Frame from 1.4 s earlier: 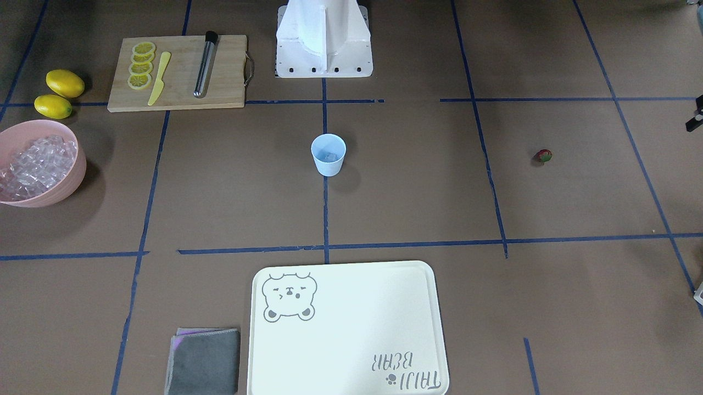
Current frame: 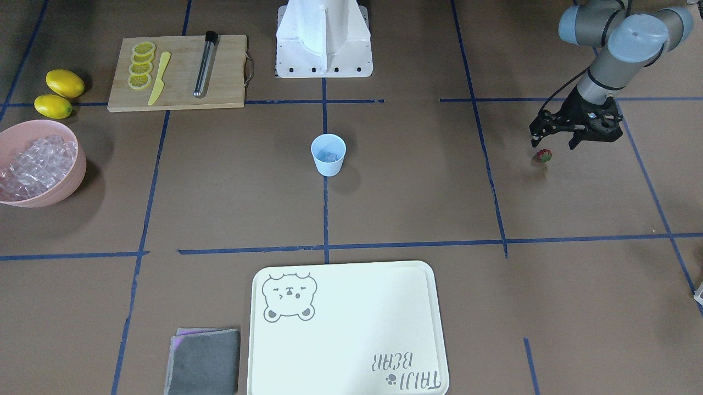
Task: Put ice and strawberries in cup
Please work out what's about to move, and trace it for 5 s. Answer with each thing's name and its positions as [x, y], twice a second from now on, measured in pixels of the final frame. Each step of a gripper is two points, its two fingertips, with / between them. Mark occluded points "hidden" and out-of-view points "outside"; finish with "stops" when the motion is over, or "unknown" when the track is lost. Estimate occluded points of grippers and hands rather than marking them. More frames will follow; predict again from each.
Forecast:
red strawberry: [544, 156] [544, 156] [544, 156] [544, 156] [543, 155] [541, 153] [498, 129] [454, 105] [413, 105] [374, 125] [335, 145]
robot's left gripper: [566, 149]/[532, 147] [561, 149]/[527, 148] [561, 152]/[528, 151] [555, 160]/[527, 157] [543, 159]/[531, 157] [540, 155]/[529, 154] [519, 129]/[507, 128] [466, 104]/[451, 104] [394, 110]/[379, 110] [345, 135]/[331, 136] [335, 139]/[320, 140]

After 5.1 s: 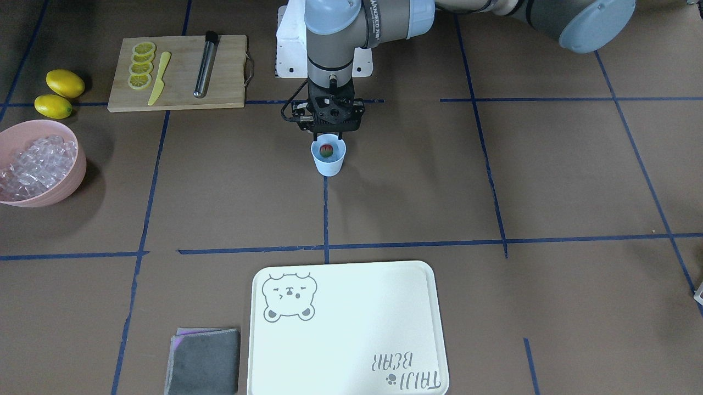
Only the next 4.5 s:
robot's left gripper: [336, 139]/[319, 140] [349, 136]/[309, 138] [400, 146]/[360, 145] [530, 166]/[487, 157] [667, 157]/[621, 146] outside/[696, 126] outside stops

